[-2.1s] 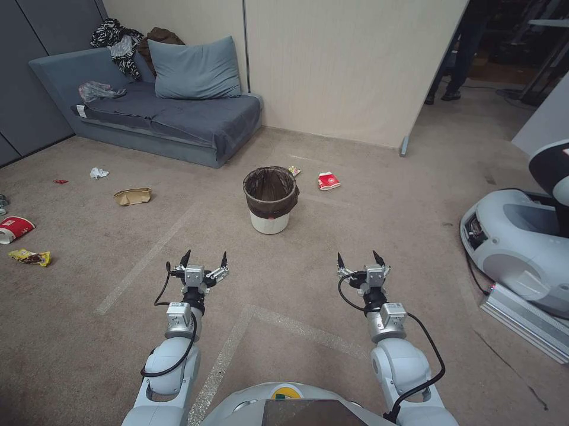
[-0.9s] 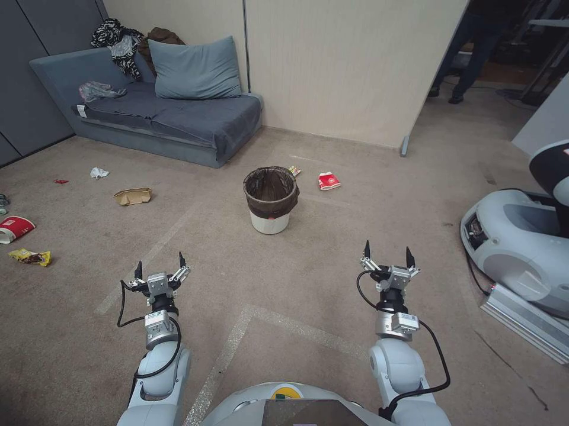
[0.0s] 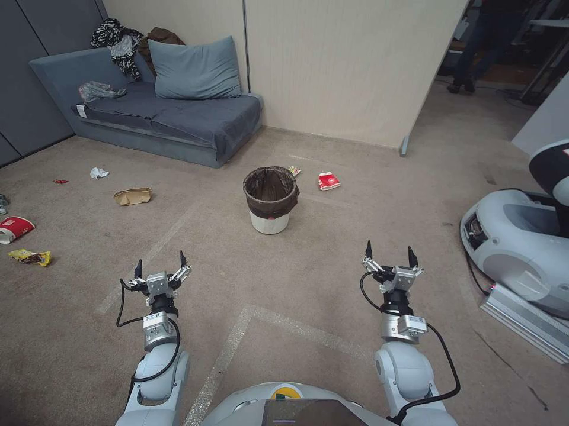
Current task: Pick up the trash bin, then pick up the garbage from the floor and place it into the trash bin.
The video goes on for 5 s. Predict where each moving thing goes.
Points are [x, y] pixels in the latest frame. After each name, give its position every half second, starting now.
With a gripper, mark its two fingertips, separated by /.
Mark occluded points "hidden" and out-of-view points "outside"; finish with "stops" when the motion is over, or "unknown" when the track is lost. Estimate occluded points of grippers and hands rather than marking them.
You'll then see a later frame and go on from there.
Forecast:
white trash bin with dark liner: [270, 200] [270, 211] [269, 233] [269, 246] [269, 259] [269, 272] stops
crushed red paper cup: [329, 181] [331, 189] [335, 205] [338, 213] [341, 222] [343, 230] stops
robot's left gripper: [141, 259]/[181, 250] [140, 259]/[181, 250] [140, 260]/[181, 251] [140, 261]/[181, 251] [137, 261]/[179, 251] [148, 245]/[189, 240] [197, 225]/[229, 230] [214, 231]/[242, 235] [224, 242]/[251, 243] [226, 245]/[253, 246] [230, 247]/[255, 245]

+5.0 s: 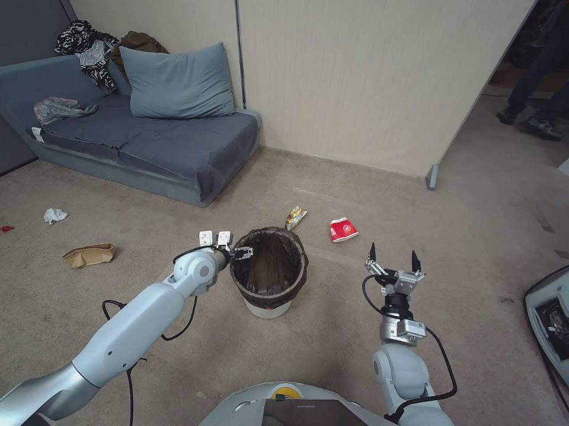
white trash bin with dark liner: [269, 272] [269, 272] [269, 272] [269, 265] [269, 259] [267, 258] [265, 262] [262, 274] [264, 286] stops
robot's left gripper: [230, 247]/[255, 245] [240, 253]/[252, 252] [244, 259]/[245, 259] [244, 259]/[245, 259] [244, 250]/[245, 250] [242, 239]/[243, 239] [239, 235]/[240, 235] [227, 254]/[228, 254] [229, 266]/[230, 266] [231, 273]/[232, 273] [232, 270]/[233, 270]
robot's right gripper: [413, 252]/[375, 244] [413, 251]/[374, 242] [413, 250]/[375, 242] [414, 249]/[376, 241] [417, 246]/[378, 237] [428, 247]/[388, 237] stops

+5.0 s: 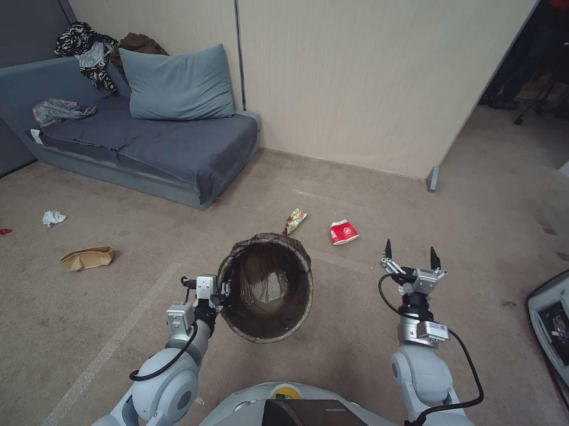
white trash bin with dark liner: [266, 288] [266, 285] [266, 284] [266, 283] [266, 282] [265, 281] stops
crushed red paper cup: [343, 233] [346, 243] [350, 254] [354, 266] [357, 277] [358, 283] stops
robot's right gripper: [432, 248]/[390, 240] [431, 247]/[389, 239] [430, 247]/[389, 239] [431, 247]/[390, 239] [431, 247]/[390, 239] [431, 247]/[390, 239] [419, 250]/[384, 242] [405, 251]/[373, 248] [384, 260]/[356, 255] [376, 272]/[349, 262] [373, 279]/[347, 268]

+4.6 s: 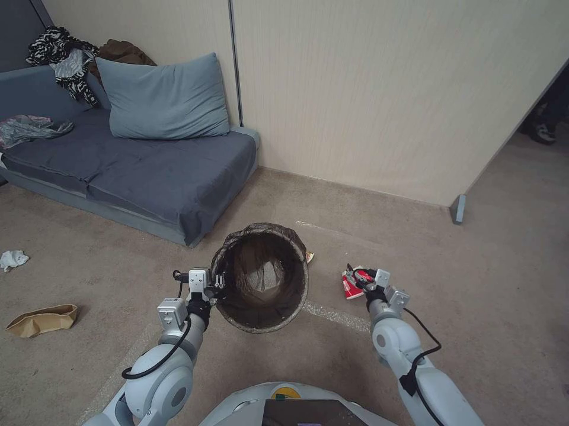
crushed red paper cup: [358, 283] [358, 283] [358, 283] [358, 283] [358, 283] [358, 283] [358, 283] [361, 282] [364, 281] [366, 278] [375, 263]
robot's right gripper: [375, 275]/[348, 265] [373, 279]/[347, 268] [368, 281]/[342, 272] [364, 280]/[338, 271] [363, 280]/[338, 272] [361, 284]/[336, 276] [361, 284]/[337, 276] [359, 283]/[342, 277] [355, 282]/[350, 280] [354, 280]/[354, 280] [370, 266]/[370, 266]

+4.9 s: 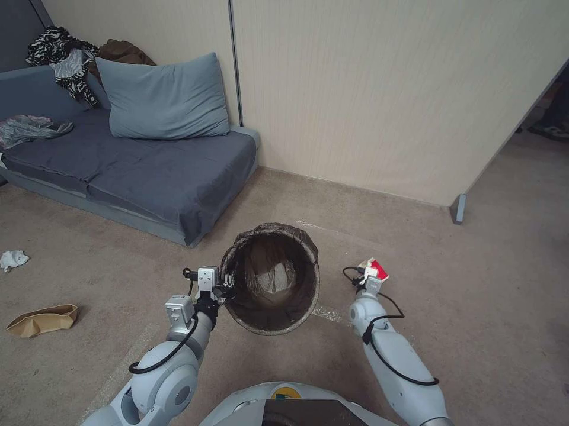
crushed red paper cup: [373, 274] [385, 218] [398, 162] [338, 179] [288, 222] [283, 236] [278, 249] [274, 264] [271, 280] [267, 285] [262, 283]
robot's right gripper: [366, 271]/[366, 271] [395, 225]/[395, 225] [397, 172]/[397, 172] [338, 194]/[338, 194] [314, 216]/[314, 216] [281, 255]/[281, 255] [272, 275]/[272, 275] [279, 272]/[271, 279] [286, 269]/[262, 290] [287, 265]/[259, 291] [330, 211]/[296, 228]

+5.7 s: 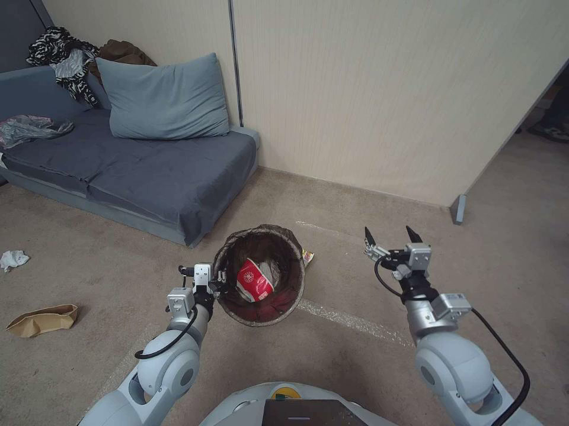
robot's right gripper: [407, 228]/[368, 228] [407, 241]/[367, 239] [406, 240]/[366, 238] [402, 238]/[363, 236] [401, 237]/[362, 236] [404, 238]/[365, 235] [395, 248]/[362, 243] [379, 263]/[350, 257] [363, 272]/[338, 262] [366, 274]/[341, 264] [368, 280]/[343, 269]

